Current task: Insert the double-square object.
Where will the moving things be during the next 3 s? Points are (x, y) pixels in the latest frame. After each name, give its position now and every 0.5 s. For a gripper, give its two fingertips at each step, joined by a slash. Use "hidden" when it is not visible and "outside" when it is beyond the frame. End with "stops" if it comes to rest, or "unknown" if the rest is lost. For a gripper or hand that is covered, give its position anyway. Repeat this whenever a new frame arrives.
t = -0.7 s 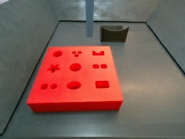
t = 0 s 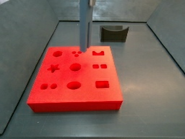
blue-gray double-square peg: (86, 20) (85, 28) (88, 34) (92, 37) (96, 40) (98, 41) (104, 46)
gripper: (95, 4)/(80, 2) (92, 18)/(81, 13) (93, 27)/(87, 21) (98, 26)/(95, 20) (98, 33)/(97, 26) (99, 36)/(98, 29) (107, 41)/(106, 34)

